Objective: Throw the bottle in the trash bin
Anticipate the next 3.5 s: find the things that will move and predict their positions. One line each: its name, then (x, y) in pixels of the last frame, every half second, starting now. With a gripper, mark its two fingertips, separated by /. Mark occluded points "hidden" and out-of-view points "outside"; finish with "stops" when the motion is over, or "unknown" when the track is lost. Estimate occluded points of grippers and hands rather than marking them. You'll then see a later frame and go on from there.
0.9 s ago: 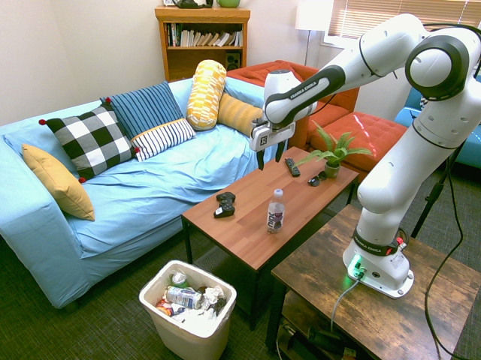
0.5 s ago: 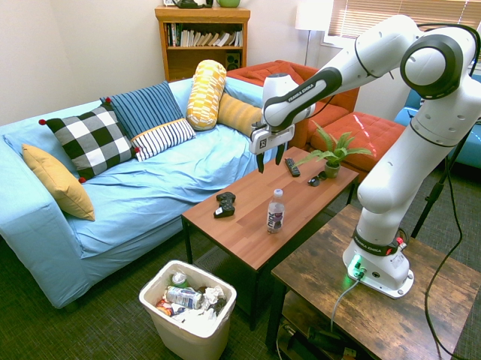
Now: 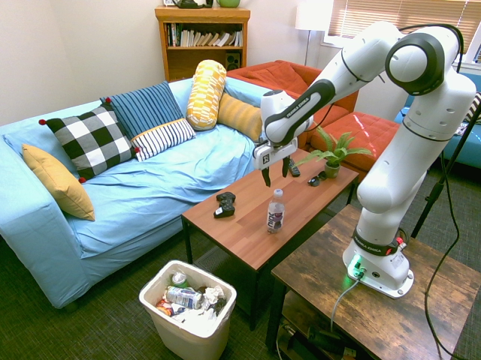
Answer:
clear plastic water bottle: (276, 212) (276, 212) (276, 212) (276, 212) (274, 212) (230, 196) (191, 237) (184, 255)
robot gripper: (268, 186)/(285, 177) (271, 197)/(287, 187) (271, 199)/(286, 189) (273, 198)/(282, 192) (273, 195)/(280, 191) (232, 180)/(239, 175) (188, 225)/(196, 218) (178, 245)/(188, 235)

